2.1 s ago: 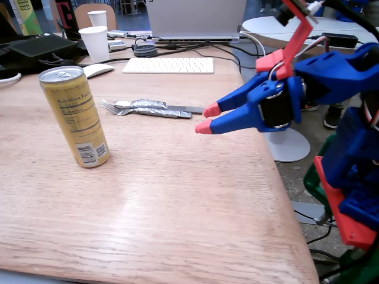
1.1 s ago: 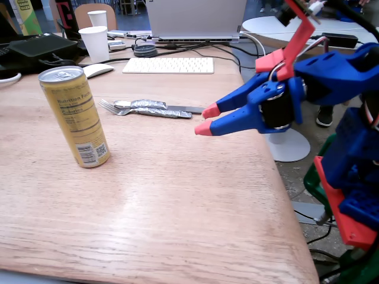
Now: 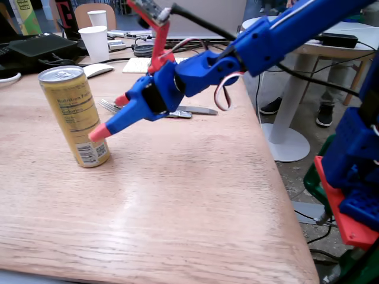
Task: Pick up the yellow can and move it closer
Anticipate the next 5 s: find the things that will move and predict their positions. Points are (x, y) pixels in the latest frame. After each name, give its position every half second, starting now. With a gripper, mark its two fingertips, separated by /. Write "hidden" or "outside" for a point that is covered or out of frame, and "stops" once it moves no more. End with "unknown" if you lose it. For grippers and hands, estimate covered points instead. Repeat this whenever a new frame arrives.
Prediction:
yellow can: (76, 117) (76, 117) (76, 116) (74, 114) (94, 112) (128, 65) (198, 108) (215, 134) (217, 138) stops
gripper: (88, 112)/(111, 101) (68, 116)/(92, 105) (29, 106)/(60, 96) (24, 109)/(40, 104) (47, 91)/(62, 86) (90, 44)/(103, 43) (166, 82)/(171, 77) (185, 131)/(187, 122) stops

